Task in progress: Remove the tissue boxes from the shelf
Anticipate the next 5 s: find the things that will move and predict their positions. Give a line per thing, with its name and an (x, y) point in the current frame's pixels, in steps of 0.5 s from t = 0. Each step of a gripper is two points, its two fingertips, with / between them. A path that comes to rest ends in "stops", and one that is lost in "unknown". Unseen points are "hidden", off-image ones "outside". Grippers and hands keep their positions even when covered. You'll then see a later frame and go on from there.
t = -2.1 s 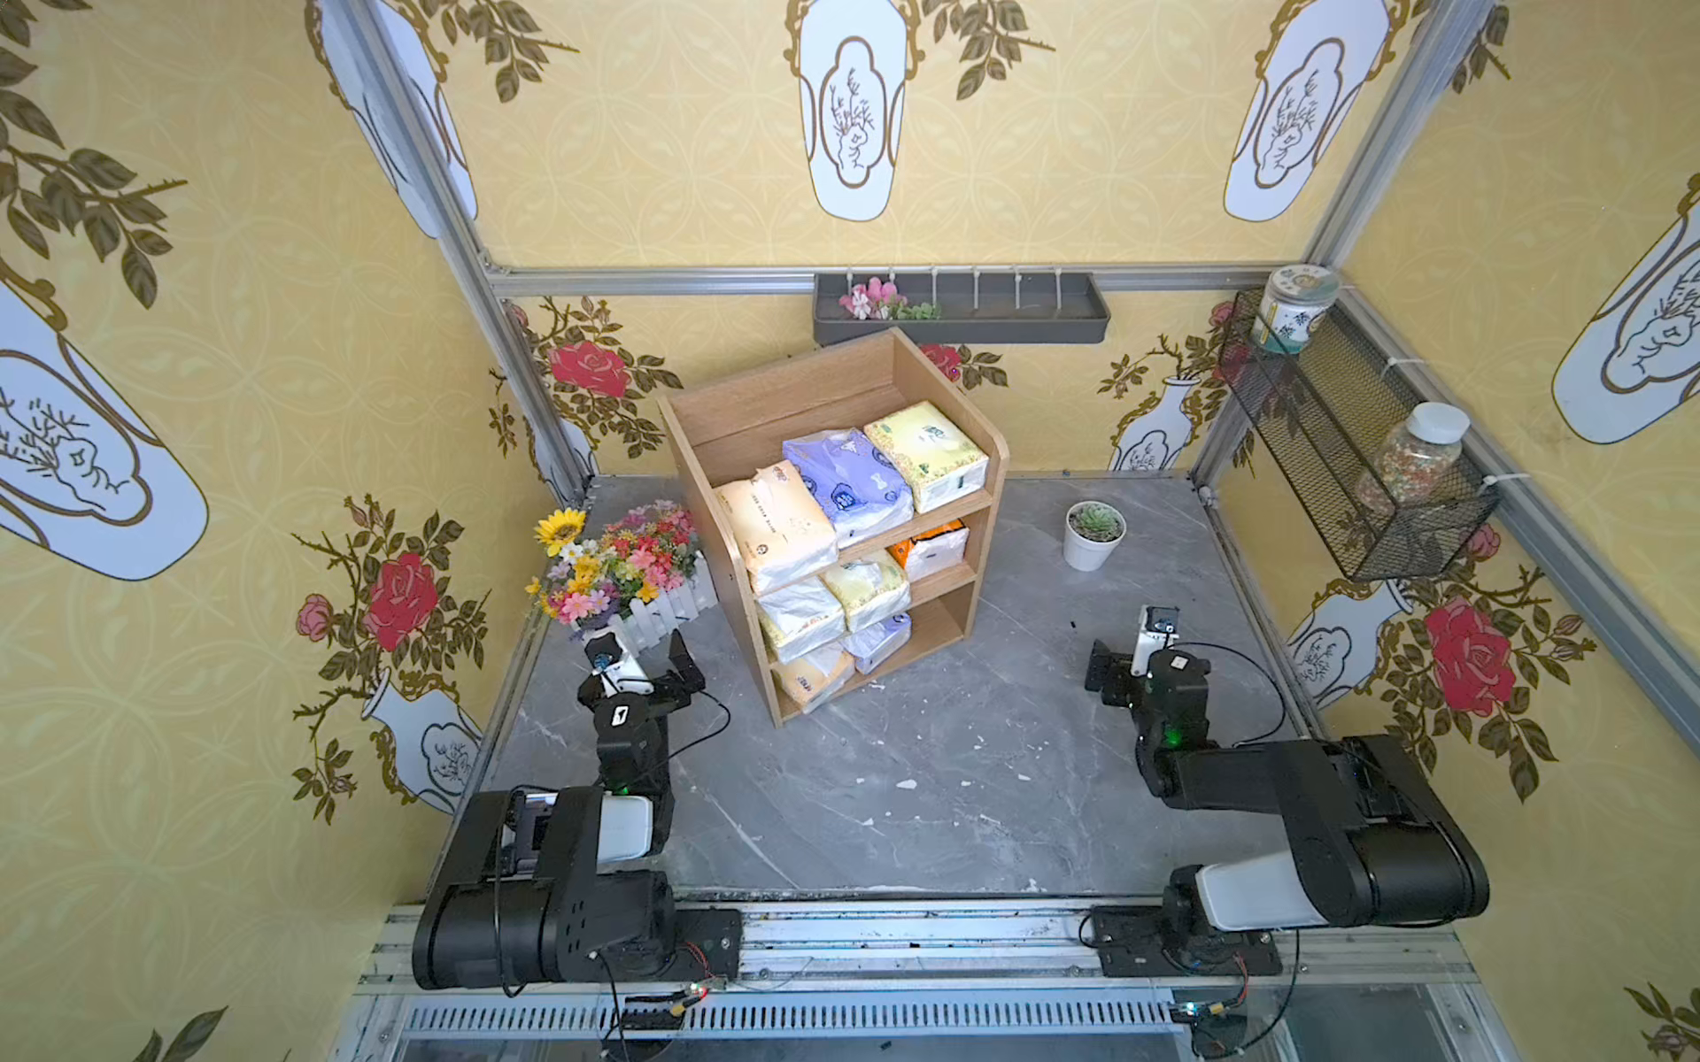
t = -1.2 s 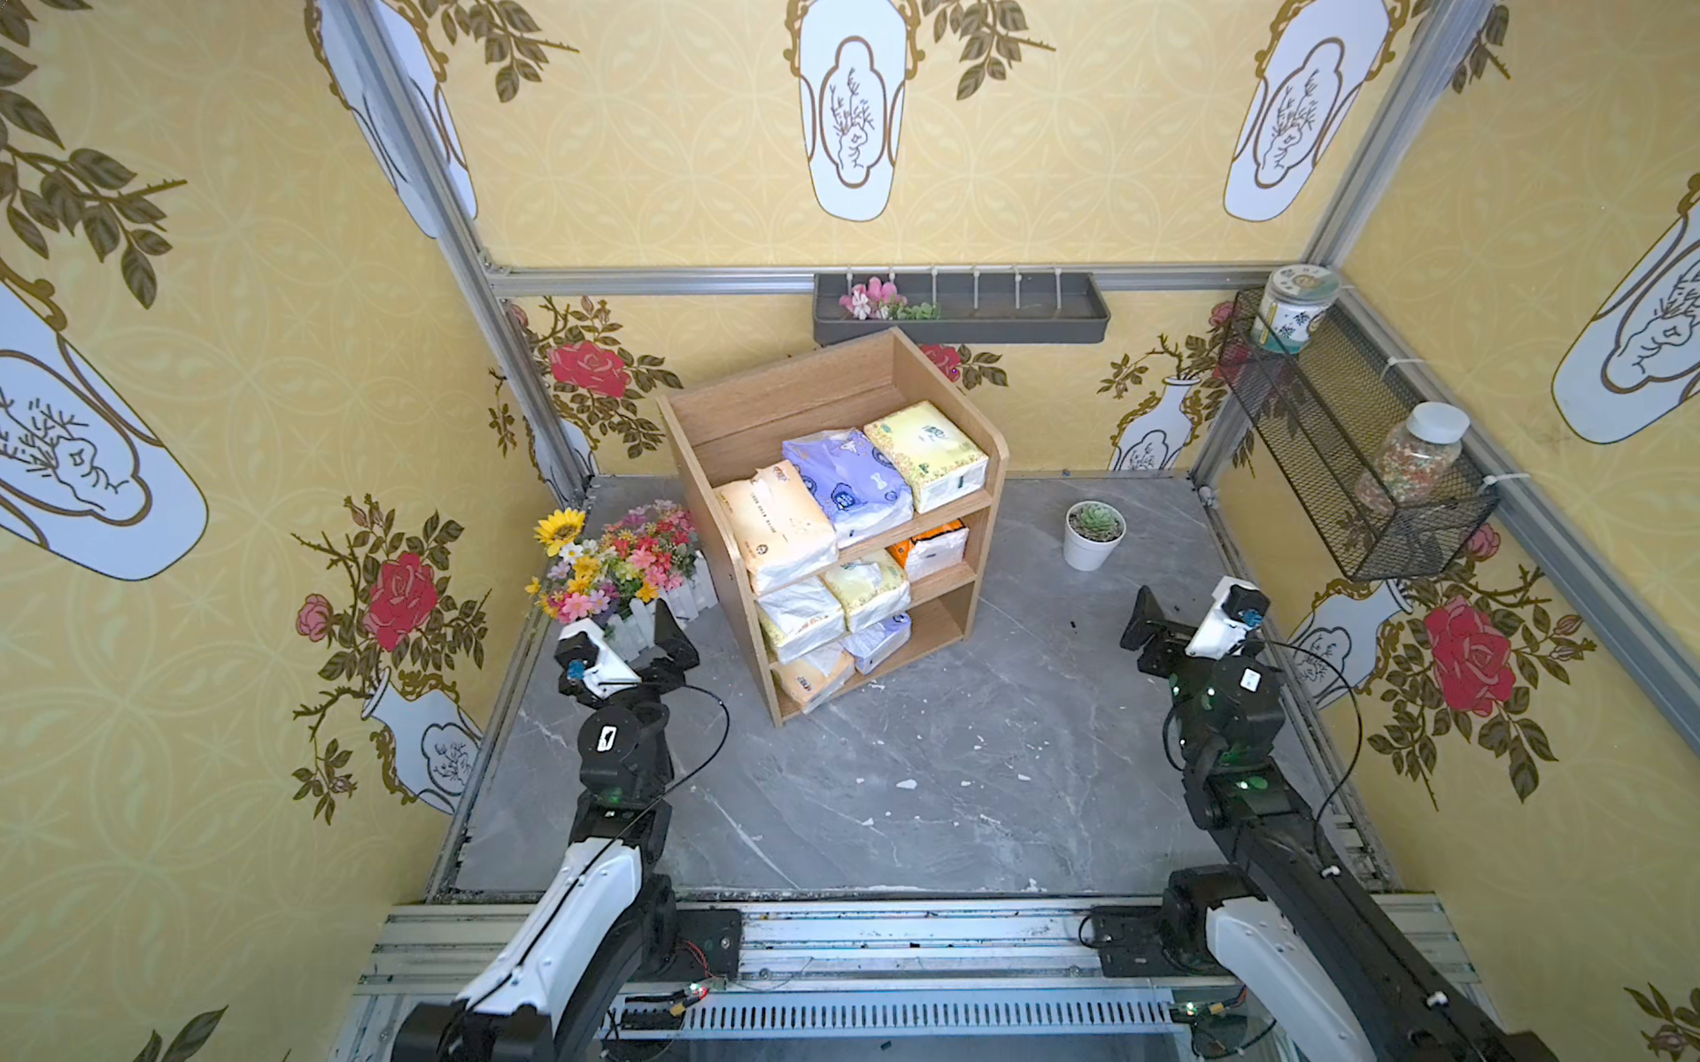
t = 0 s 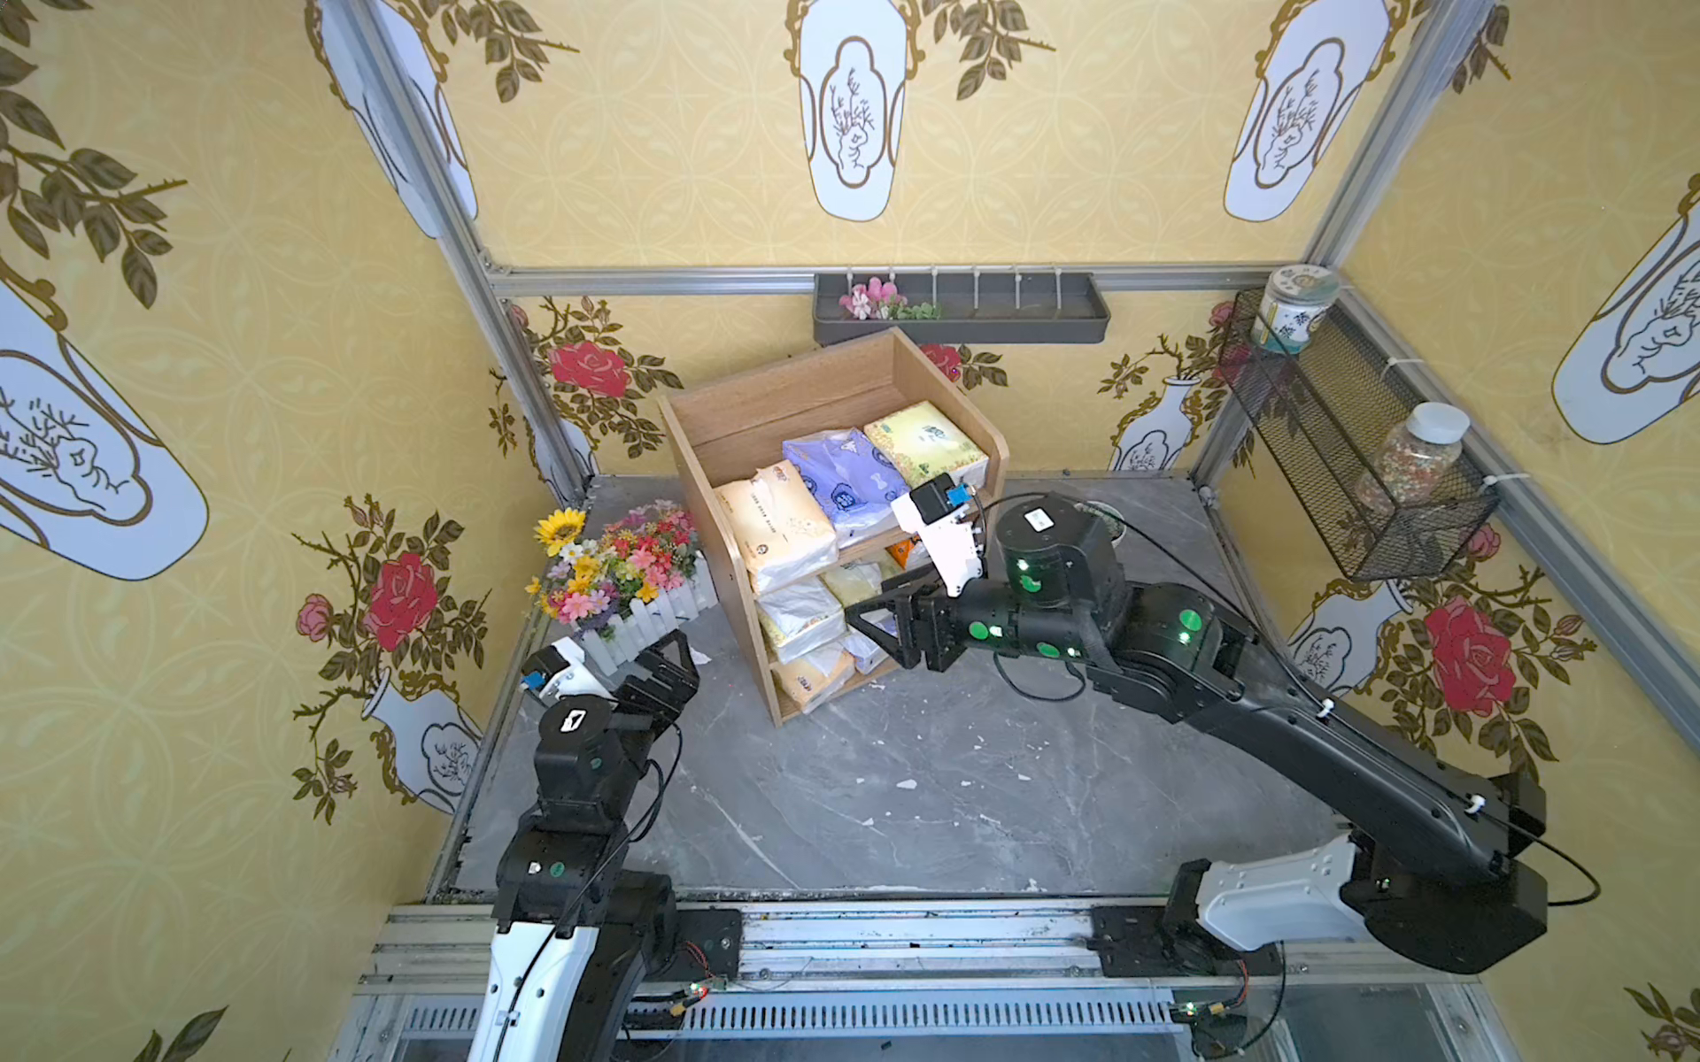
peach tissue pack: (776, 526) (776, 526) (774, 524) (784, 532) (813, 540) (855, 575) (889, 659) (899, 752) (889, 782) stops
robot's left gripper: (639, 679)/(680, 634) (638, 677)/(675, 633) (637, 679)/(673, 634) (632, 669)/(665, 625) (635, 665)/(663, 621) (678, 650)/(700, 614) (718, 679)/(733, 650) (726, 712)/(737, 669) (761, 782)/(780, 729) (817, 825)/(846, 789) (850, 808)/(864, 791)
robot's right gripper: (848, 612)/(882, 587) (804, 536)/(840, 520) (808, 527)/(835, 519) (819, 526)/(822, 525) (852, 527)/(854, 526) (903, 565)/(905, 564) (952, 646)/(953, 644) (926, 758)/(928, 757) (922, 791)/(931, 791) (941, 747)/(977, 747) (938, 755)/(963, 760)

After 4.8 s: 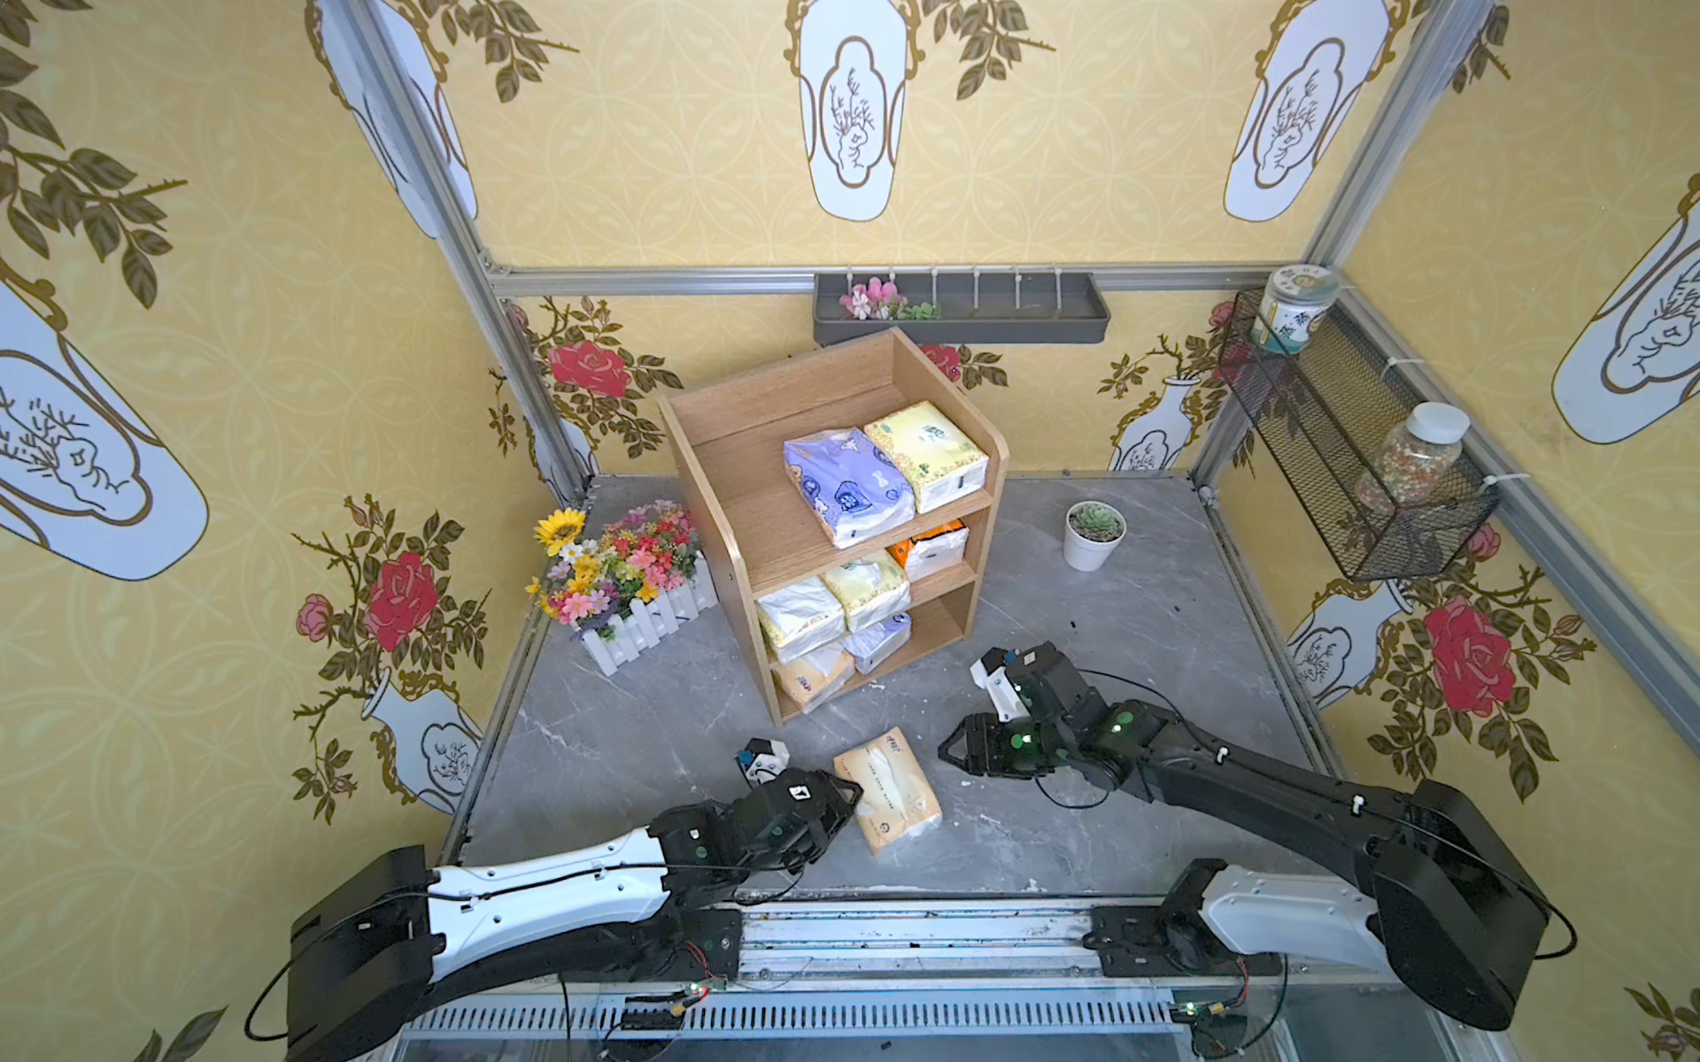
peach tissue pack: (887, 789) (892, 786) (885, 810) (853, 804) stops
purple tissue pack: (847, 486) (847, 486) (847, 486) (847, 486) (847, 486) (847, 486) (847, 486) (847, 486) (843, 484) (846, 485) (872, 510)
robot's left gripper: (842, 813)/(860, 790) (862, 805)/(867, 800) (847, 821)/(849, 820) (806, 816)/(808, 816) (785, 784)/(817, 769) (808, 713)/(833, 693) (807, 721)/(829, 697) (800, 721)/(820, 697) (804, 720)/(825, 696) (807, 715)/(828, 691) (808, 703)/(829, 680)
robot's right gripper: (939, 753)/(965, 756) (938, 743)/(960, 748) (947, 728)/(969, 733) (938, 748)/(957, 750) (918, 742)/(935, 742) (899, 595)/(919, 588) (848, 530)/(872, 515) (808, 526)/(838, 504) (809, 529)/(835, 507) (827, 520)/(829, 518) (856, 539)/(859, 537)

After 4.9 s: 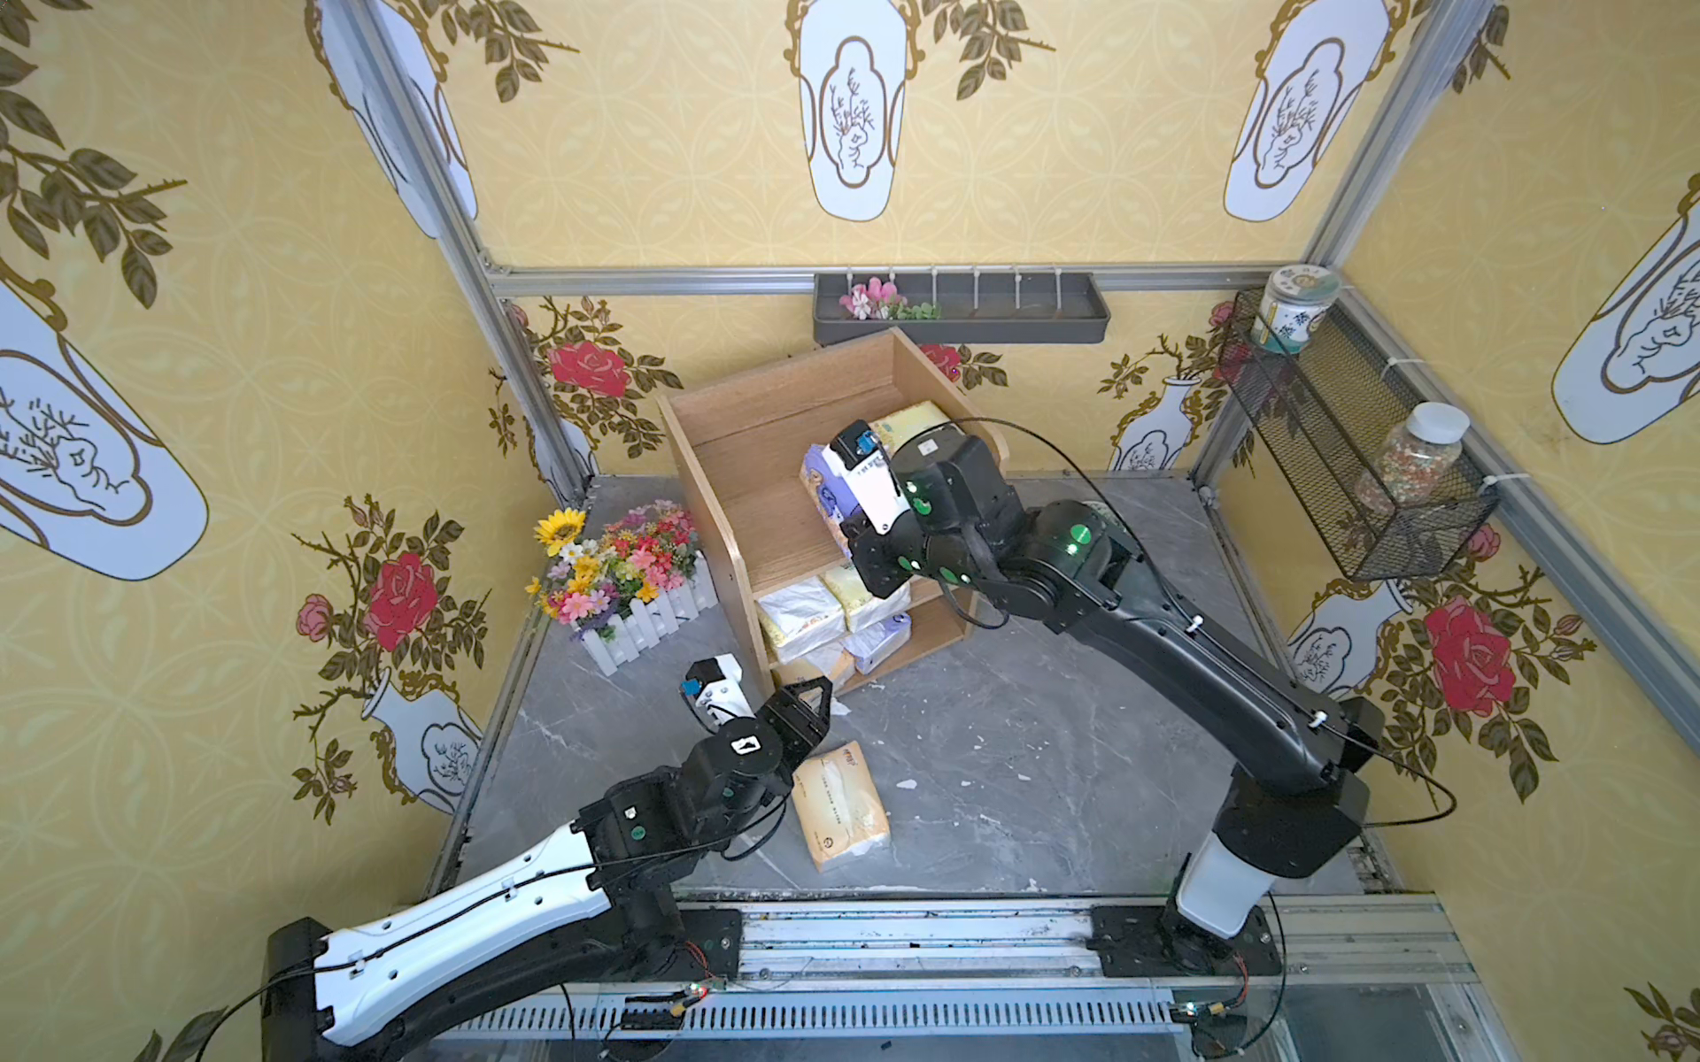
purple tissue pack: (858, 496) (913, 549) (976, 660) (964, 749) (943, 782) (940, 781) (936, 778) (932, 775) (928, 777) (916, 781) (908, 783)
robot's left gripper: (809, 706)/(829, 682) (822, 685)/(841, 663) (840, 692)/(862, 667) (814, 747)/(839, 719) (805, 764)/(833, 733) (824, 753)/(855, 724) (835, 744)/(866, 717) (835, 744)/(866, 717) (837, 743)/(867, 715) (833, 742)/(862, 714) (820, 740)/(846, 711)
robot's right gripper: (845, 528)/(848, 526) (910, 574)/(913, 572) (998, 670)/(1000, 668) (957, 779)/(960, 777) (901, 824)/(928, 799) (978, 768)/(1015, 767) (978, 804)/(1000, 806) (964, 796)/(983, 794) (954, 775)/(984, 772) (926, 782)/(946, 779) (932, 708)/(962, 703)

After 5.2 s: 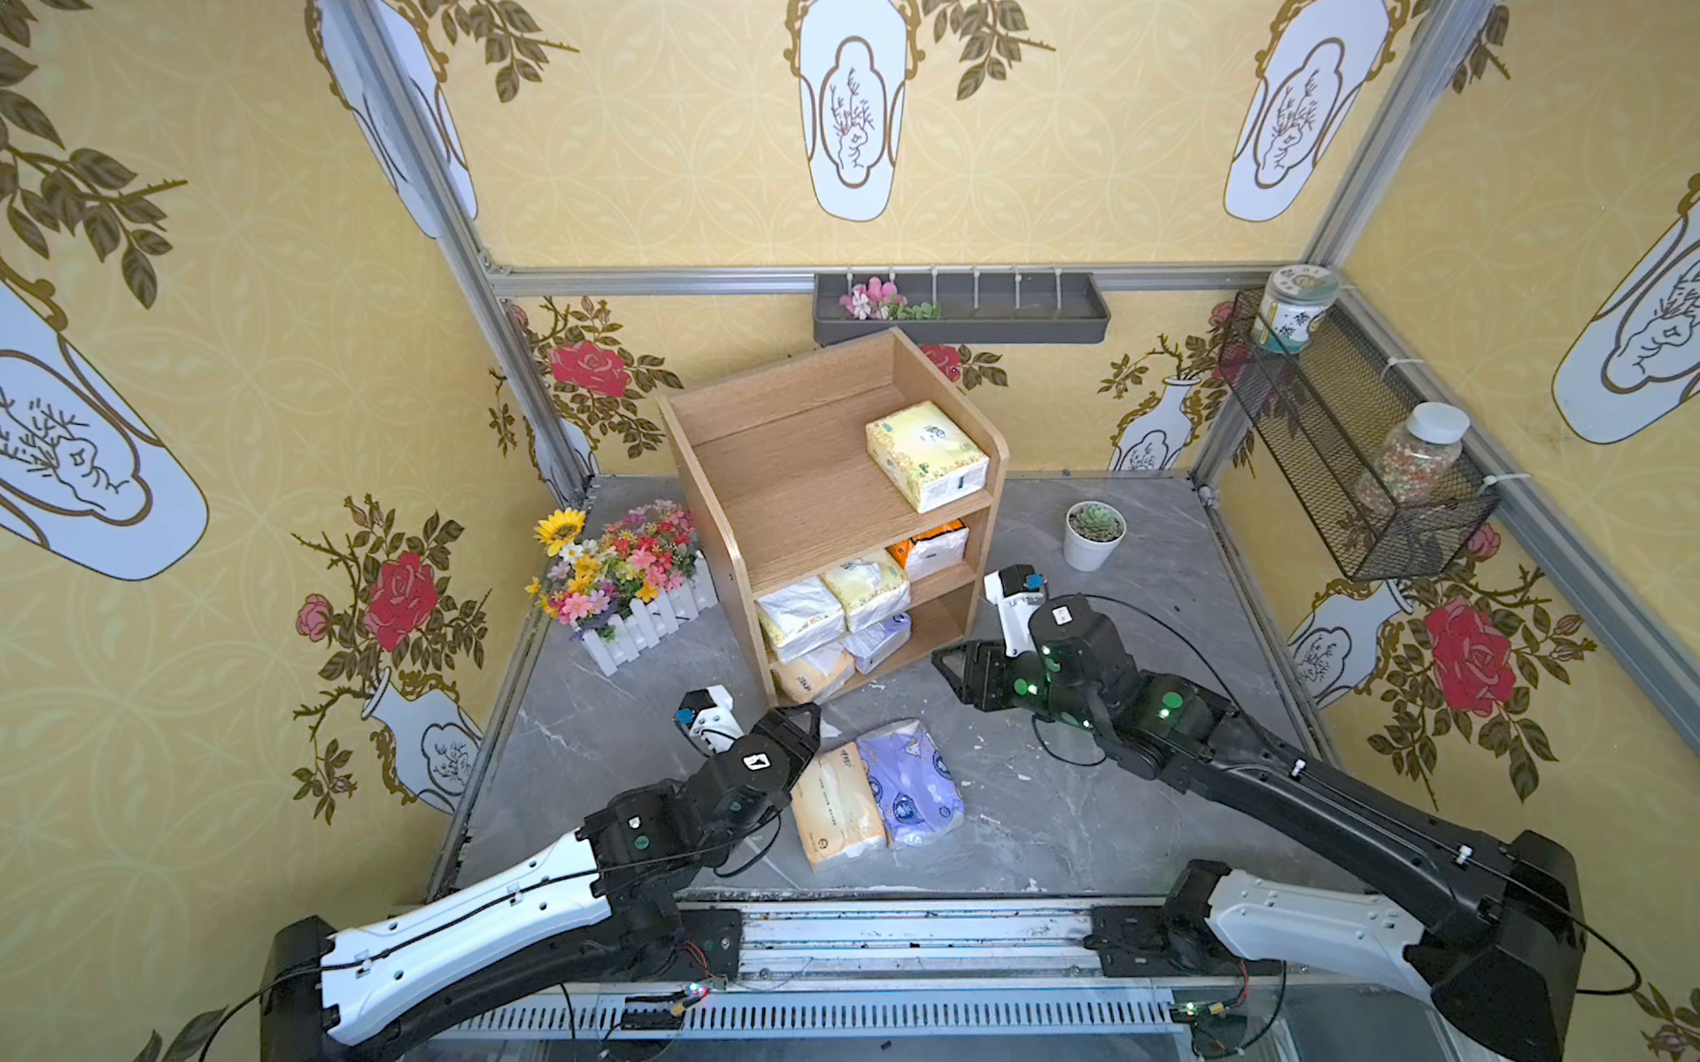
yellow floral tissue pack: (924, 454) (924, 454) (924, 454) (924, 453) (922, 456) (912, 480) (970, 580) (996, 685) (999, 731) (987, 738) (975, 745)
robot's left gripper: (797, 737)/(816, 708) (762, 739)/(783, 706) (776, 737)/(800, 708) (780, 736)/(804, 706) (785, 727)/(808, 697) (793, 700)/(813, 671) (814, 693)/(835, 665) (798, 747)/(824, 715) stops
robot's right gripper: (933, 655)/(963, 653) (903, 513)/(945, 496) (890, 469)/(931, 440) (897, 476)/(939, 445) (920, 465)/(929, 459) (910, 491)/(921, 482) (987, 609)/(998, 599) (1004, 718)/(1015, 714) (972, 720)/(986, 716) (959, 698)/(1003, 694) (945, 695)/(989, 695)

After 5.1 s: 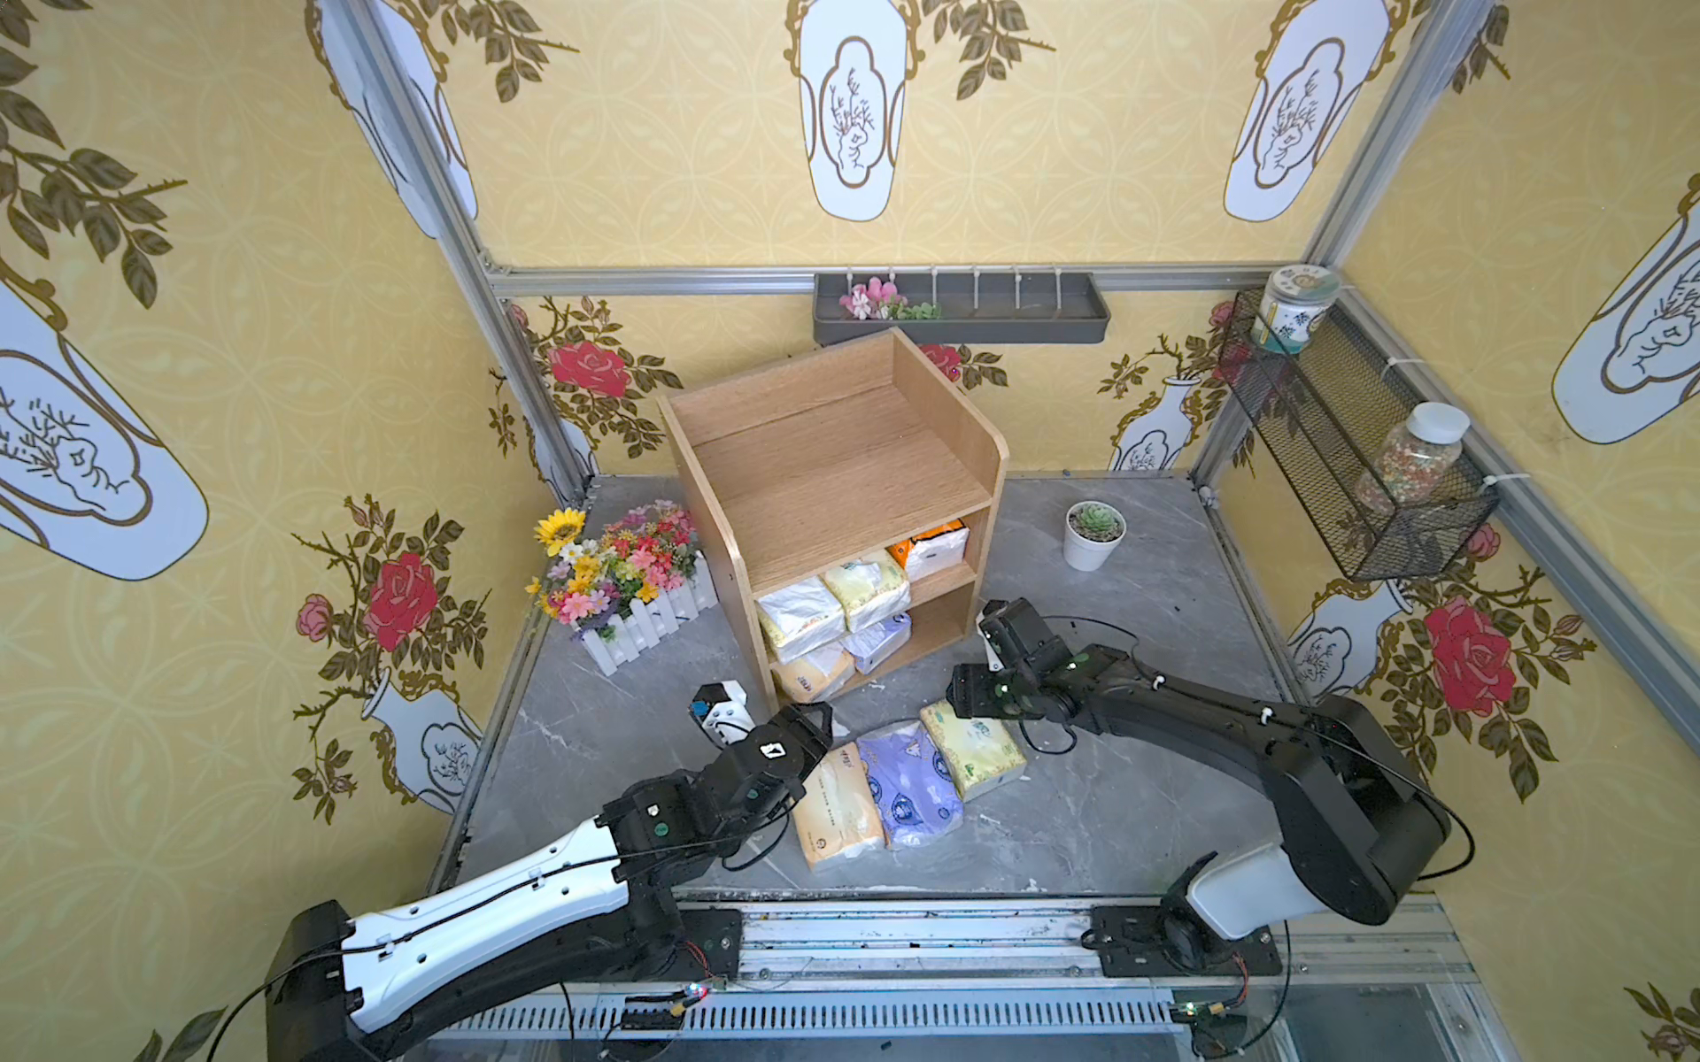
peach tissue pack: (834, 804) (834, 804) (834, 804) (834, 804) (823, 803) (794, 800) (773, 796) stops
purple tissue pack: (908, 783) (908, 783) (908, 783) (908, 783) (899, 784) (873, 788) (855, 791) stops
yellow floral tissue pack: (972, 746) (972, 743) (972, 746) (980, 765) (972, 768) (947, 779) (930, 789) stops
robot's left gripper: (804, 739)/(829, 707) (807, 736)/(832, 704) (807, 734)/(832, 702) (806, 735)/(830, 704) (814, 732)/(841, 702) (816, 729)/(843, 700) (813, 730)/(840, 701) (747, 710)/(770, 683) (726, 653)/(756, 632) (766, 693)/(792, 670) (769, 681)/(783, 647)
robot's right gripper: (948, 696)/(992, 696) (964, 710)/(1008, 713) (949, 688)/(992, 689) (955, 713)/(998, 713) (963, 757)/(1018, 757) (929, 803)/(975, 795) (929, 791)/(977, 785) (932, 711)/(976, 706) (896, 685)/(936, 681) (886, 663)/(924, 664) (906, 667)/(945, 668)

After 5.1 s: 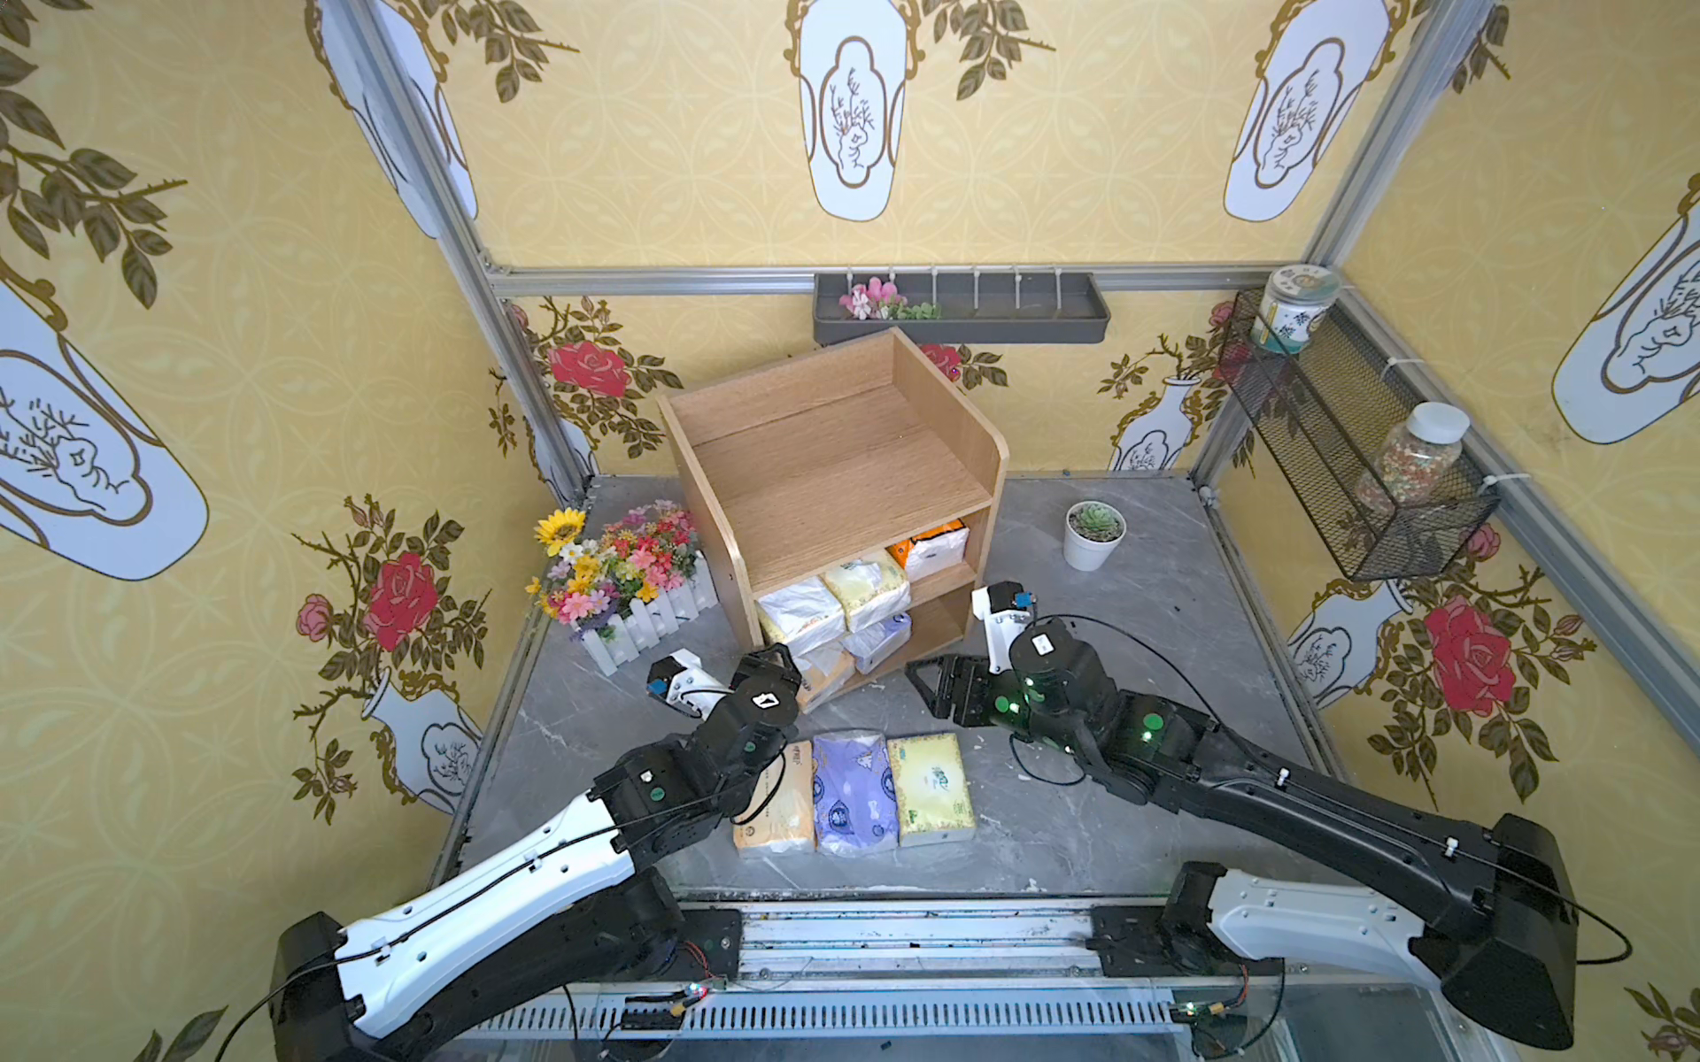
white and pale yellow tissue pack: (794, 608) (794, 608) (794, 608) (794, 608) (796, 609) (798, 612) (801, 618) (804, 629) stops
robot's left gripper: (771, 681)/(784, 647) (786, 664)/(792, 632) (791, 669)/(793, 633) (791, 671)/(791, 630) (793, 663)/(792, 636) (792, 652)/(791, 639) (791, 650)/(791, 647) (801, 664)/(801, 661) (792, 680)/(793, 677) (793, 683)/(793, 679) (771, 698)/(772, 662)
robot's right gripper: (908, 668)/(948, 670) (914, 670)/(956, 672) (915, 670)/(958, 671) (918, 671)/(961, 673) (920, 673)/(962, 674) (918, 673)/(960, 674) (918, 673)/(959, 674) (882, 655)/(927, 668) (837, 640)/(866, 663) (815, 642)/(832, 661) (819, 645)/(827, 656)

